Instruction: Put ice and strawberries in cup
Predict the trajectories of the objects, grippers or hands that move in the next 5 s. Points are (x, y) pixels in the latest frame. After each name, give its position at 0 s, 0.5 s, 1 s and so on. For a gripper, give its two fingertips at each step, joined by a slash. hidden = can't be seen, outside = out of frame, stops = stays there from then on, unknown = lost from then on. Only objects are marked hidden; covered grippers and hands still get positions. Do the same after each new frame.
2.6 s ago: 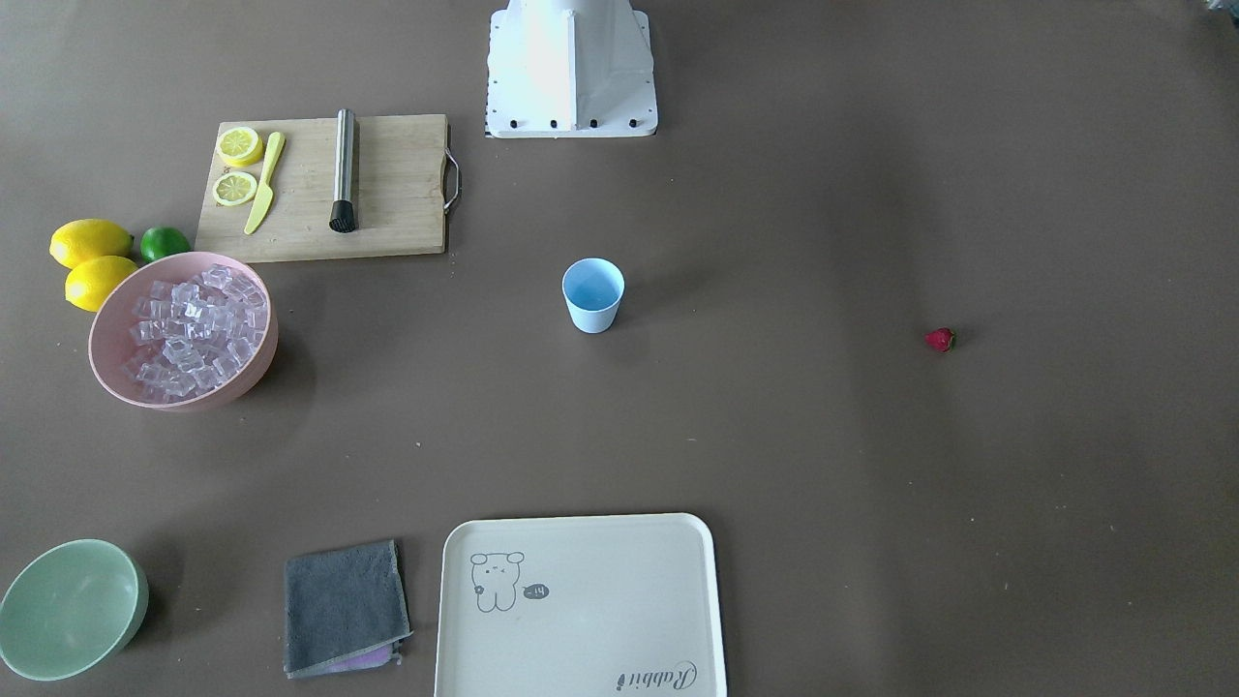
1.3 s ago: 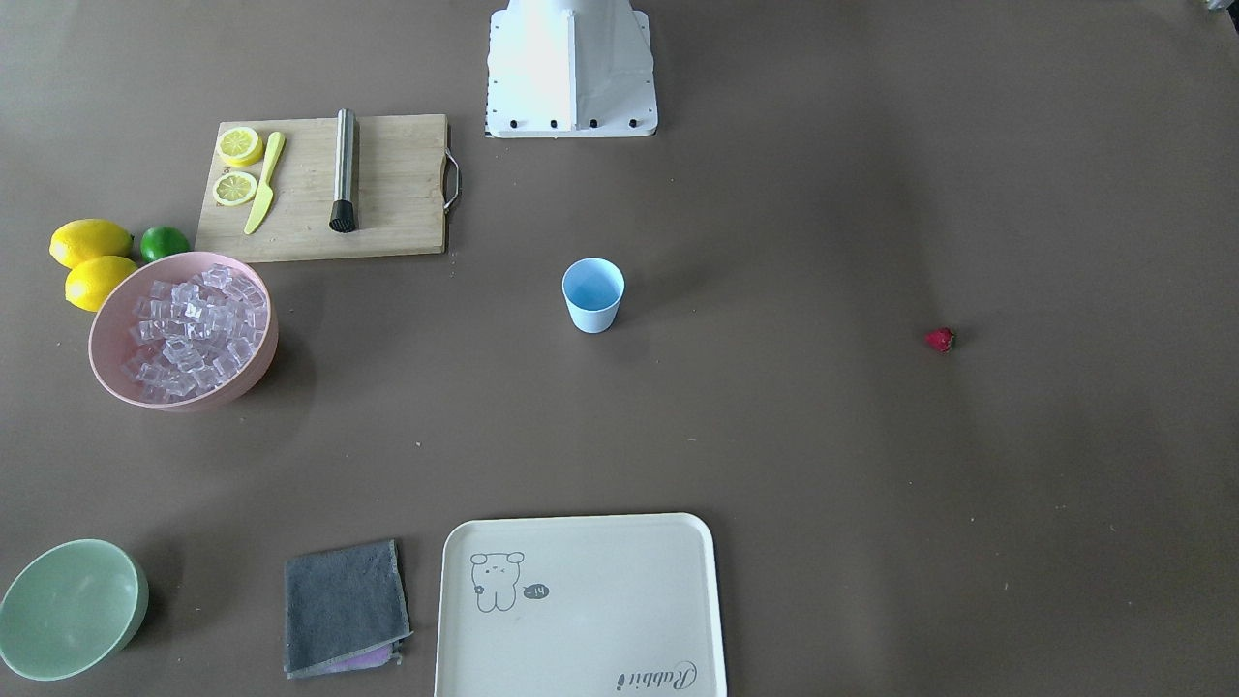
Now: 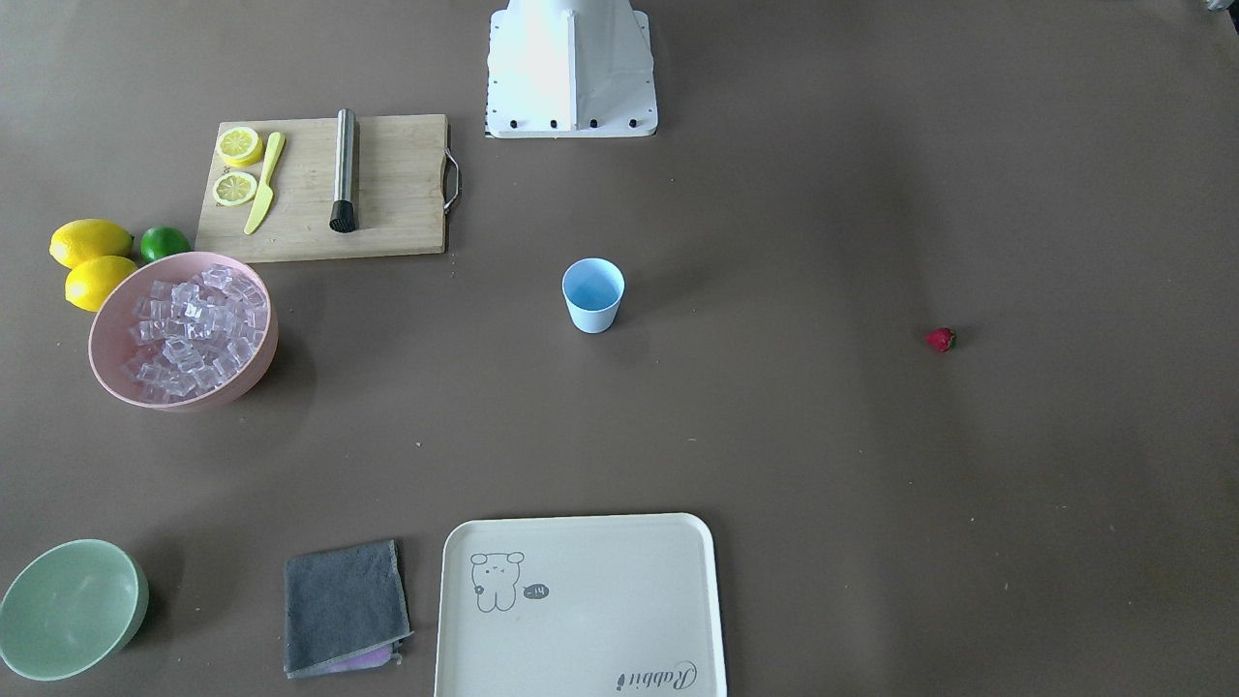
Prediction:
robot's left gripper: outside outside outside outside outside outside outside outside outside outside outside/(1191, 310)
robot's right gripper: outside outside outside outside outside outside outside outside outside (38, 307)/outside (138, 290)/(60, 298)

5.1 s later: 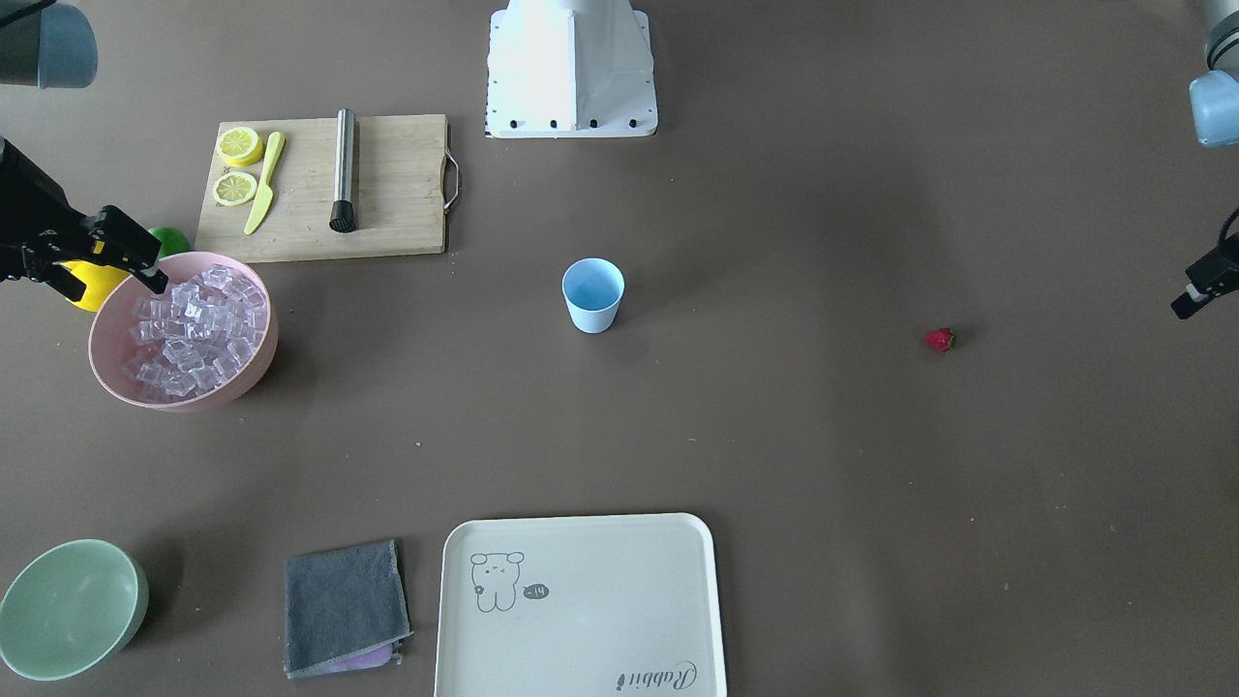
clear ice cube: (186, 294) (186, 294) (186, 294) (186, 294) (186, 294) (186, 294) (186, 296) (186, 298) (195, 293) (240, 286) (440, 275)
robot's right gripper: (160, 288)/(83, 296) (216, 293)/(142, 296) (219, 292)/(146, 294) (213, 289)/(146, 290) (208, 291)/(159, 292) (209, 293)/(167, 294) (200, 297)/(178, 297) (199, 295)/(183, 295) (187, 282)/(171, 283) (294, 293)/(277, 295) (472, 279)/(455, 281)

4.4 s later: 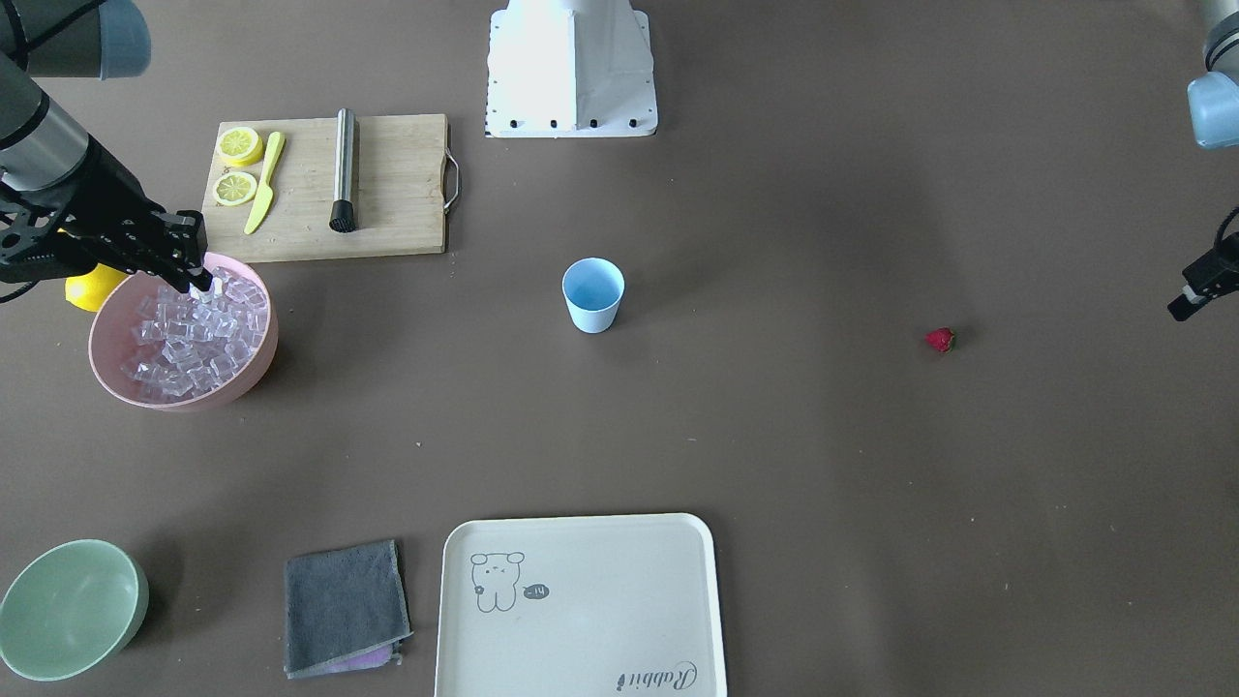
clear ice cube: (203, 288) (403, 277) (550, 273) (572, 288) (592, 302) stops
robot's right gripper: (262, 292)/(245, 295) (441, 283)/(425, 285) (571, 268)/(555, 270) (602, 282)/(587, 285) (609, 277)/(572, 282) (573, 273)/(498, 278) (401, 312)/(319, 317) (240, 325)/(152, 336) (217, 341)/(133, 351) (247, 348)/(169, 357) (238, 325)/(162, 334)

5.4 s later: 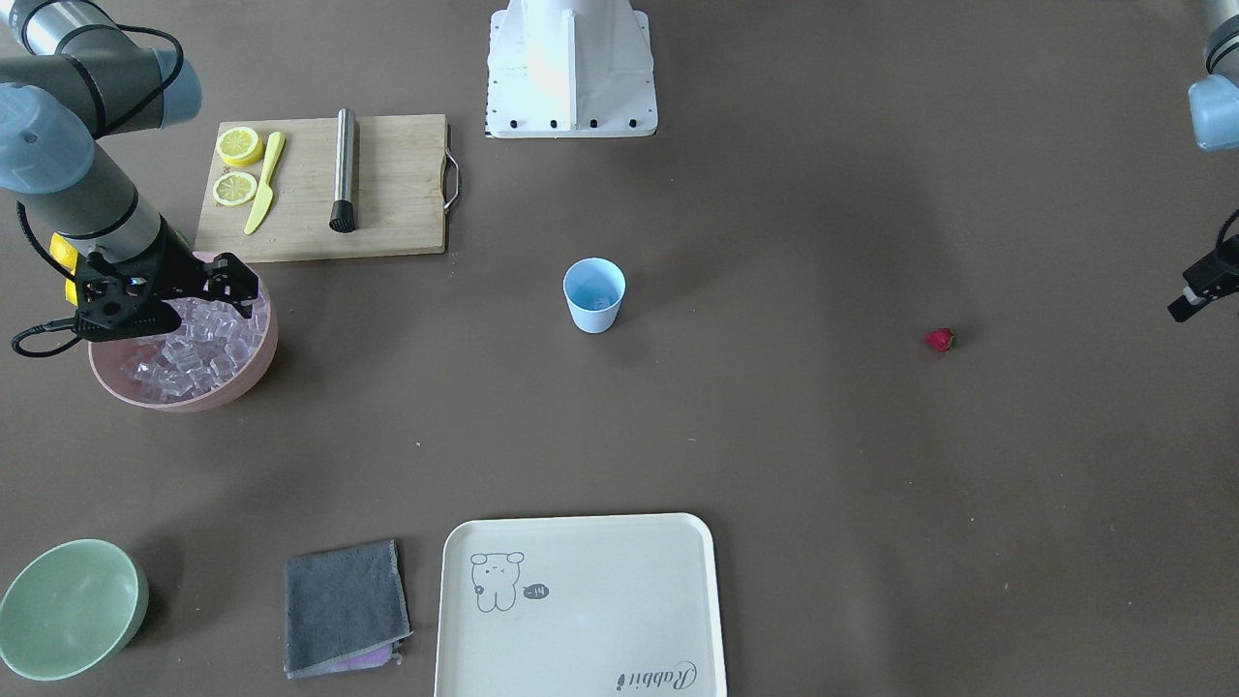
clear ice cube: (205, 321) (204, 323) (203, 324) (201, 325) (225, 316) (252, 306) (367, 282) (540, 248) (574, 259) (590, 275) (599, 288)
robot's right gripper: (248, 314)/(172, 323) (247, 318)/(176, 327) (236, 324)/(196, 329) (227, 321)/(185, 327) (220, 308)/(177, 313) (307, 293)/(264, 302) (461, 259)/(421, 268) (573, 250)/(534, 258) (610, 264)/(573, 271) (616, 271)/(579, 279) (630, 262)/(569, 274)

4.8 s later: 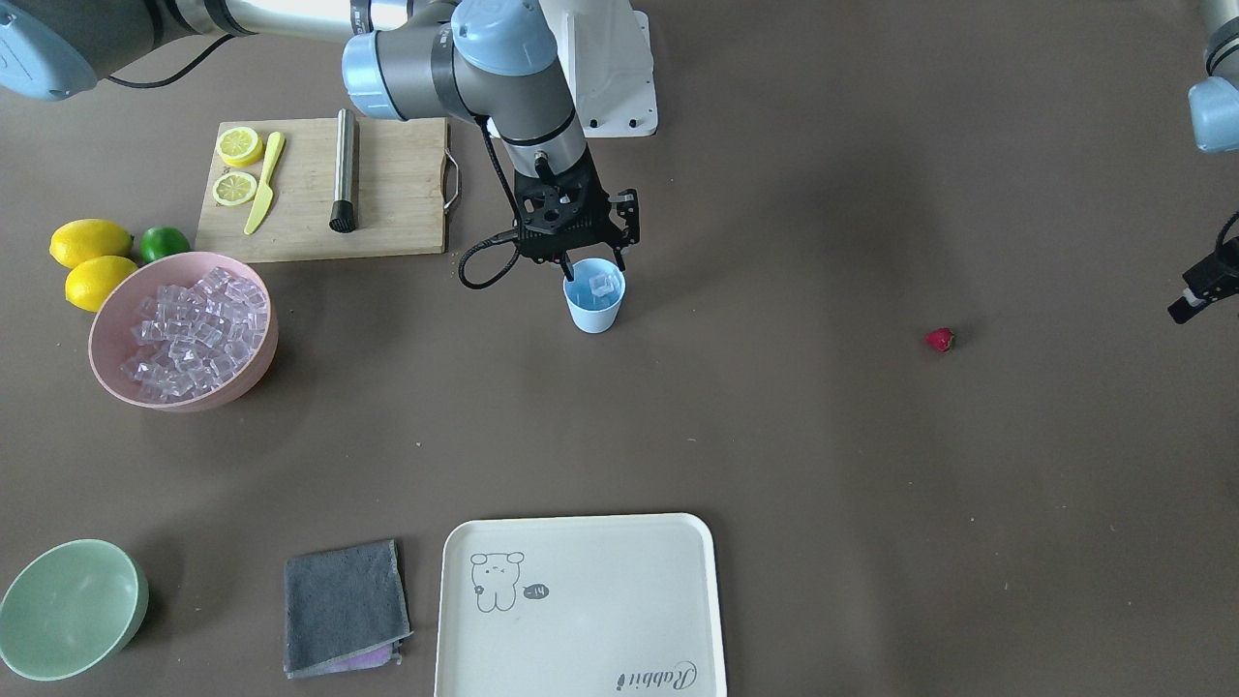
red strawberry: (941, 339) (941, 339) (941, 339) (941, 339) (941, 339) (941, 339) (940, 339) (912, 330) (884, 322) (809, 302) (679, 269)
robot's left gripper: outside/(1184, 315) outside/(1182, 313) (1174, 321)/(1111, 317) (1089, 325)/(1023, 323) (1004, 326)/(941, 327) (977, 331)/(916, 333) (979, 335)/(923, 337) (964, 340)/(939, 341) (935, 327)/(913, 327) (799, 305)/(776, 306) (657, 258)/(633, 260)
robot's right gripper: (623, 267)/(574, 277) (627, 250)/(555, 263) (528, 265)/(452, 276) (422, 287)/(343, 300) (400, 292)/(321, 305) (397, 294)/(317, 306) (395, 297)/(316, 308) (395, 297)/(315, 309) (376, 299)/(295, 310) (305, 302)/(224, 315) (262, 312)/(180, 325)

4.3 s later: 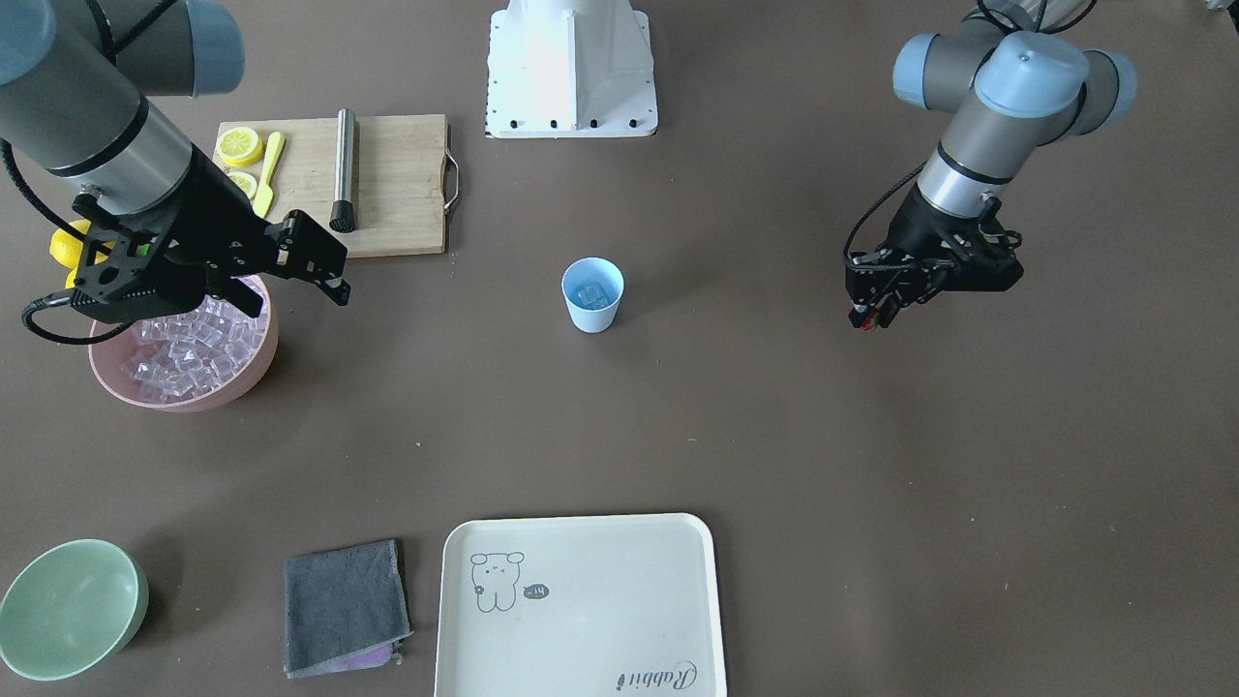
red strawberry: (869, 318) (740, 284) (612, 252) (594, 265) (587, 283) (588, 304) stops
robot's left gripper: (879, 319)/(856, 319) (709, 279)/(685, 281) (629, 256)/(606, 259) (606, 270)/(582, 273) (615, 277)/(572, 282) (660, 268)/(590, 271) (831, 319)/(750, 317) (1036, 352)/(946, 359) outside/(1160, 305) outside outside
robot's right gripper: (344, 300)/(263, 311) (275, 308)/(193, 322) (258, 313)/(176, 326) (257, 313)/(175, 326) (257, 314)/(175, 327) (249, 313)/(167, 325) (157, 318)/(74, 331) (37, 320)/outside outside outside outside

